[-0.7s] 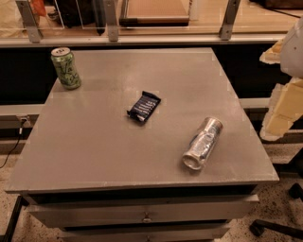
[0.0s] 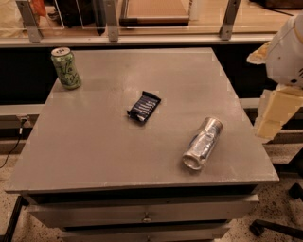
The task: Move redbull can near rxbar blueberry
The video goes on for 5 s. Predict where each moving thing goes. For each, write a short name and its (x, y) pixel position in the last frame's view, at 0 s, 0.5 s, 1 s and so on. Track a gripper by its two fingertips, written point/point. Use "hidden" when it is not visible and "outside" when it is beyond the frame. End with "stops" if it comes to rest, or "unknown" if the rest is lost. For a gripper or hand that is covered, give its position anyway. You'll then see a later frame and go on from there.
silver Red Bull can: (203, 143) (203, 143) (203, 143) (201, 142) (198, 138) (198, 136) (201, 129) (205, 118) (209, 108) (197, 95) (189, 89)
robot gripper: (248, 60)/(259, 139) (218, 80)/(244, 150) (189, 99)/(229, 161) (184, 107)/(221, 161) (187, 121)/(206, 151) (189, 124)/(204, 149) (193, 118)/(206, 141) (197, 107)/(210, 130) (201, 95)/(214, 118) (189, 84)/(202, 106) (180, 79)/(194, 100)

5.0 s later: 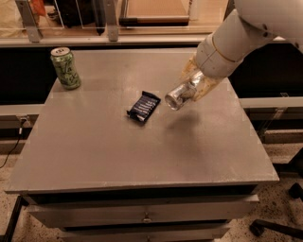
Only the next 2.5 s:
silver Red Bull can: (189, 89) (181, 97) (174, 104) (172, 106) (170, 107) (169, 108)
robot gripper: (180, 79)/(194, 100) (172, 87)/(188, 107) (164, 95)/(182, 113) (160, 86)/(191, 115) (155, 76)/(199, 117) (152, 69)/(205, 118)

